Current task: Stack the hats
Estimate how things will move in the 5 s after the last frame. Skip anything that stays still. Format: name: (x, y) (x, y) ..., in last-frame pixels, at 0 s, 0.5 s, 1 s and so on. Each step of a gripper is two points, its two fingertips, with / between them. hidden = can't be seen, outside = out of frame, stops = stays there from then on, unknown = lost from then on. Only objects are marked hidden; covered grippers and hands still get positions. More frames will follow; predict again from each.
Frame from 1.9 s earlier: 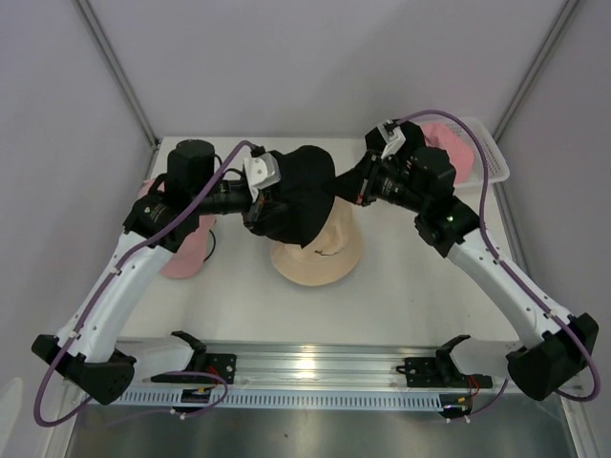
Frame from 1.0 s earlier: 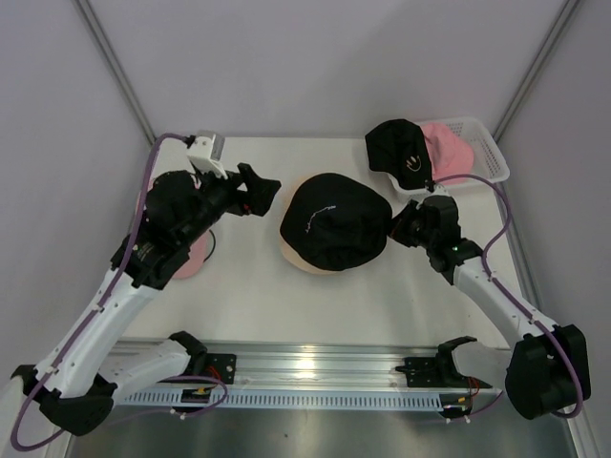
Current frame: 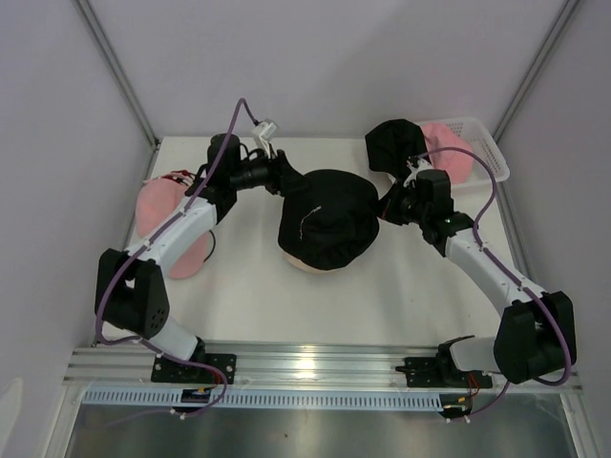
beige bucket hat: (327, 224) (328, 219) (324, 209) (323, 214) (320, 207) (323, 201) (326, 202) (327, 203) (327, 203) (329, 201) (331, 200)
black hat with script lettering: (328, 219) (329, 211) (321, 200) (318, 212) (319, 204) (323, 196) (325, 197) stops
robot's left gripper: (303, 177)/(312, 182) (305, 174)/(305, 174) (292, 167)/(292, 167) (290, 176)/(290, 176) (288, 183)/(288, 183) (281, 197)/(281, 197) (285, 205)/(285, 205) (289, 208)/(289, 208) stops
robot's right gripper: (371, 208)/(371, 208) (370, 198)/(370, 198) (365, 188)/(365, 188) (361, 195)/(361, 195) (365, 201)/(367, 201) (365, 210)/(367, 211) (380, 191)/(393, 197) (361, 195)/(375, 204) (363, 193)/(372, 201) (368, 197)/(368, 197) (369, 207)/(369, 207)

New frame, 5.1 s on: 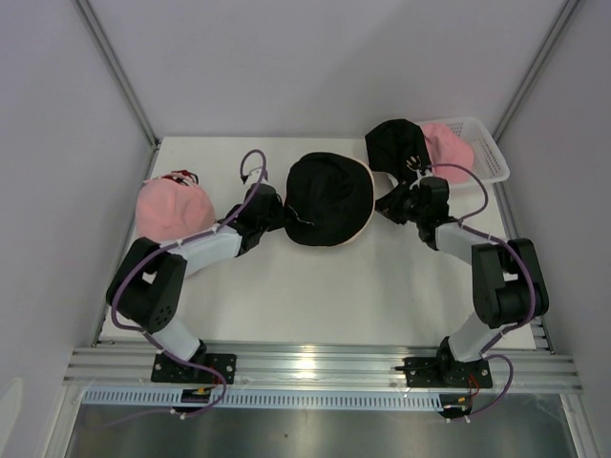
beige bucket hat: (331, 200) (325, 198) (321, 201) (317, 219) (314, 238) stops
black hat with script lettering: (329, 199) (322, 198) (319, 199) (315, 217) (311, 234) stops
black hat with smiley face: (399, 153) (399, 153) (399, 153) (399, 153) (399, 153) (399, 153) (399, 153) (399, 153) (399, 153) (395, 151) (351, 135)
robot's left gripper: (285, 214)/(287, 214) (242, 194)/(264, 188) (263, 159)/(284, 155) (278, 181)/(290, 178) (268, 193)/(280, 191) (227, 143)/(261, 138) (204, 177)/(239, 177) (193, 195)/(229, 195) (193, 195)/(229, 195) (193, 193)/(230, 195) (207, 188)/(241, 188)
robot's right gripper: (372, 202)/(375, 205) (371, 134)/(392, 139) (334, 166)/(348, 167) (332, 183)/(345, 184) (334, 191)/(355, 193) (401, 113)/(431, 120) (398, 138)/(417, 145) (405, 137)/(412, 140) (404, 135)/(414, 139) (407, 137)/(407, 137) (398, 67)/(398, 67)

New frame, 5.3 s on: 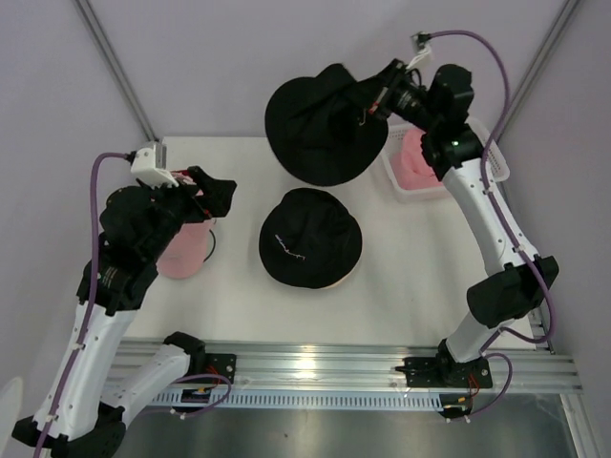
black hat with smiley face: (327, 126) (306, 202) (314, 219) (316, 223) (316, 223) (316, 223) (316, 223) (316, 224) (312, 227) (310, 229) (303, 233)
robot's left gripper: (198, 185)/(232, 181) (188, 208)/(220, 199) (225, 227)/(249, 215) (247, 220)/(267, 212) (251, 215)/(264, 204) (262, 212)/(272, 201) (270, 207)/(276, 199) (270, 205)/(270, 205) (261, 212)/(261, 212) (261, 218)/(261, 218) (261, 227)/(261, 227)
robot's right gripper: (342, 89)/(342, 89) (316, 168)/(316, 168) (322, 189)/(322, 189) (324, 192)/(344, 192) (383, 183)/(411, 191) (369, 206)/(387, 218) (355, 203)/(370, 213) (354, 209)/(359, 212) (359, 203)/(368, 209) (364, 216)/(364, 216) (353, 229)/(353, 229)

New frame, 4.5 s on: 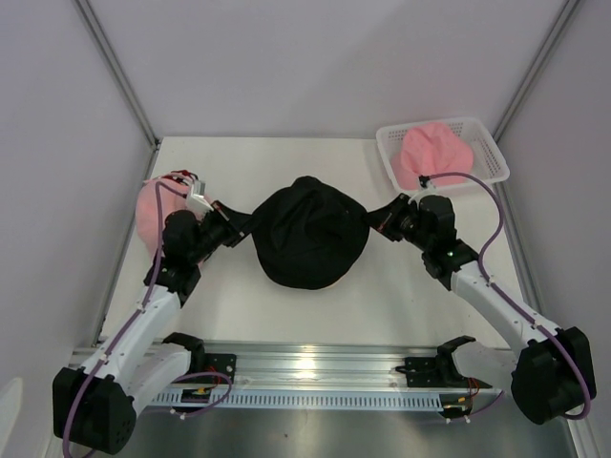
beige bucket hat: (313, 242) hidden (299, 237) hidden (294, 242) (293, 242) (292, 242) (293, 243) (291, 246) (289, 249) (288, 252)
black hat with script lettering: (309, 239) (304, 240) (299, 238) (297, 238) (295, 240) (295, 239) (295, 239) (296, 241) (293, 242) (291, 244) (290, 247)
black hat with smiley face: (310, 229) (304, 232) (298, 232) (296, 233) (295, 236) (294, 236) (294, 236) (296, 236) (294, 238) (291, 240) (290, 242)
robot's left gripper: (262, 217)/(262, 217) (261, 228)/(261, 228) (259, 224)/(259, 224) (261, 229)/(261, 229) (255, 250)/(258, 248) (216, 217)/(238, 206) (248, 196)/(268, 189) (263, 194)/(263, 194) (254, 213)/(254, 213) (250, 222)/(250, 222) (251, 230)/(251, 230)
robot's right gripper: (364, 216)/(364, 216) (354, 230)/(354, 230) (340, 223)/(340, 223) (338, 222)/(338, 222) (327, 199)/(348, 203) (362, 188)/(390, 194) (361, 233)/(379, 243) (349, 232)/(362, 242) (346, 233)/(357, 242) (339, 237)/(346, 243) (336, 234)/(344, 242)

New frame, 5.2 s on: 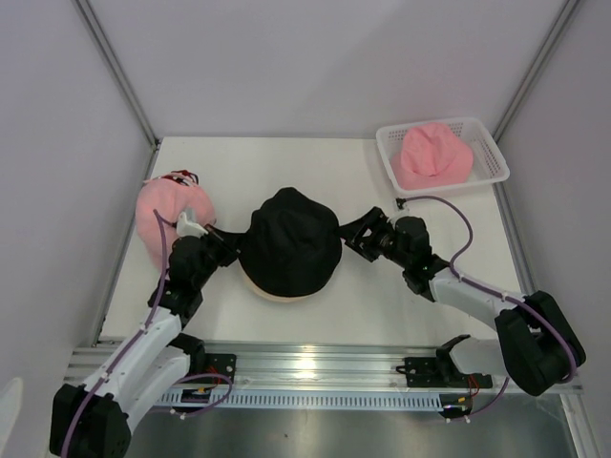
pink bucket hat: (432, 156) (432, 156) (432, 156) (432, 156) (432, 156) (432, 156) (432, 156) (429, 155) (403, 147) (377, 138) (348, 137)
robot's left gripper: (247, 235)/(247, 235) (246, 242)/(246, 242) (247, 243)/(247, 243) (245, 247)/(245, 247) (247, 251)/(247, 251) (231, 253)/(244, 245) (196, 206)/(227, 194) (195, 201)/(226, 190) (201, 199)/(231, 186) (207, 195)/(237, 186) (198, 196)/(229, 192)
robot's right gripper: (335, 229)/(345, 240) (332, 229)/(341, 240) (333, 234)/(337, 240) (335, 241)/(335, 241) (339, 247)/(339, 247) (351, 218)/(373, 227) (437, 122)/(466, 137) (446, 156)/(464, 169) (447, 156)/(447, 156) (445, 107)/(445, 107) (346, 118)/(346, 118)

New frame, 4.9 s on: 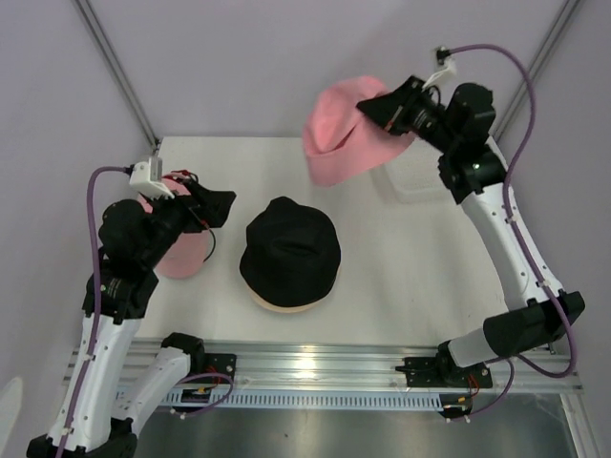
pink bucket hat: (354, 131) (305, 178) (288, 201) (279, 217) (283, 240) (292, 241) (291, 241) (292, 242) (295, 249) stops
robot's left gripper: (202, 196)/(232, 192) (168, 219)/(202, 208) (169, 216)/(202, 204) (149, 221)/(183, 206) (174, 215)/(207, 205) (191, 217)/(221, 210) (203, 217)/(231, 210) (207, 223)/(233, 214) (216, 237)/(238, 224) (236, 232)/(254, 221) (246, 228)/(257, 220)
robot's right gripper: (361, 103)/(361, 103) (299, 172)/(299, 172) (290, 136)/(290, 136) (274, 193)/(274, 193) (305, 224)/(305, 224) (324, 224)/(348, 226) (335, 239)/(351, 247) (345, 243)/(345, 243) (347, 265)/(347, 265) (342, 265)/(342, 265) (340, 262)/(340, 262)

